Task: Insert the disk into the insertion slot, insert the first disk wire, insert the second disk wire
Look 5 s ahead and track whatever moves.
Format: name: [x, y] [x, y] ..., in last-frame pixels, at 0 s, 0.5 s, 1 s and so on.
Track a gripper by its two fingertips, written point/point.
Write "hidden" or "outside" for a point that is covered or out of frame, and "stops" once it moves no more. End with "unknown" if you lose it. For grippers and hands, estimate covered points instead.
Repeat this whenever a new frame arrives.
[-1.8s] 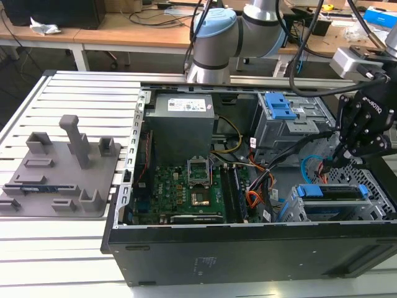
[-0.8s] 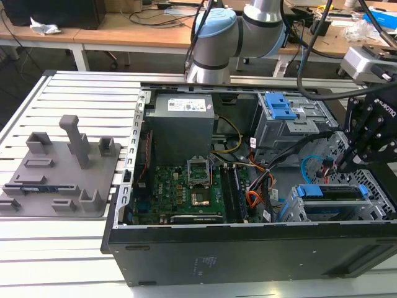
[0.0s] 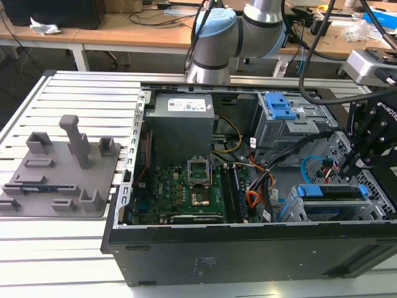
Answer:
gripper: [346, 167]/[348, 170] [347, 168]/[349, 171] [347, 169]/[349, 173] [348, 171]/[350, 174] [348, 171]/[350, 174] [348, 172]/[350, 175] [348, 172]/[350, 175] [348, 173]/[350, 176] stops

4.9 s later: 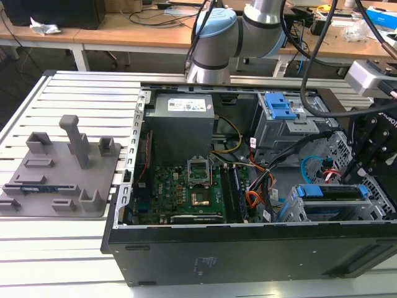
gripper: [348, 175]/[350, 179] [348, 176]/[350, 179] [347, 177]/[349, 180] [347, 178]/[349, 181] [346, 178]/[348, 181] [346, 179]/[348, 182] [345, 180]/[347, 183] [344, 181]/[346, 184] [342, 183]/[344, 186] [345, 165]/[356, 181] [349, 157]/[360, 172]

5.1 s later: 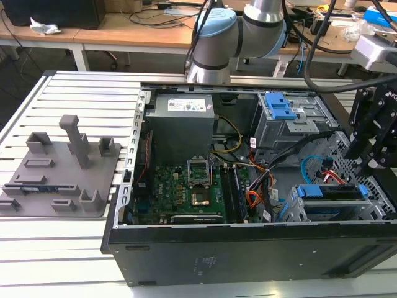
gripper: [349, 157]/[360, 172] [349, 156]/[360, 172] [349, 156]/[360, 172] [349, 156]/[360, 172] [342, 146]/[353, 159] [338, 146]/[349, 159] [336, 146]/[346, 159] [327, 149]/[337, 162] [326, 152]/[337, 165] [327, 156]/[338, 169] [327, 159]/[338, 171]

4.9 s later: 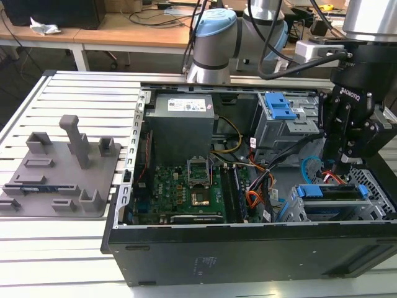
gripper: [327, 159]/[338, 171] [326, 161]/[334, 169] [325, 161]/[332, 169] [325, 163]/[330, 168] [326, 164]/[328, 166] [328, 165]/[330, 167] [330, 165]/[332, 167] [329, 164]/[331, 167] [330, 167]/[332, 170] [331, 169]/[333, 172] [332, 169]/[334, 172]

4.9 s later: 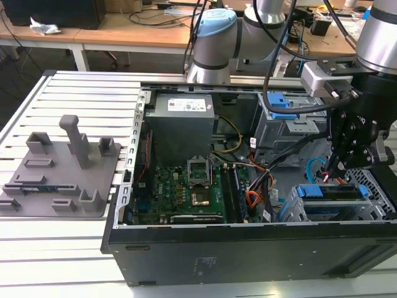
gripper: [332, 169]/[334, 172] [334, 170]/[335, 173] [333, 171]/[335, 174] [334, 173]/[335, 176] [335, 175]/[336, 178] [335, 175]/[336, 178] [334, 176]/[336, 179] [335, 177]/[336, 180] [334, 178]/[336, 181] [333, 180]/[335, 183] [333, 181]/[334, 184]

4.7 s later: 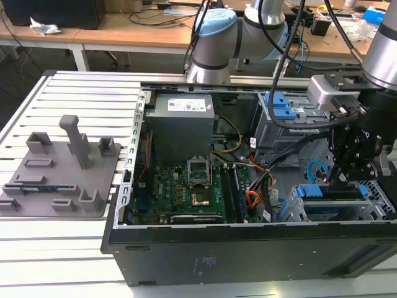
gripper: [333, 180]/[335, 183] [332, 182]/[334, 185] [336, 176]/[338, 180] [339, 172]/[341, 175] [337, 170]/[339, 173] [337, 168]/[338, 172] [337, 171]/[339, 174] [337, 172]/[338, 176] [335, 175]/[337, 178] stops

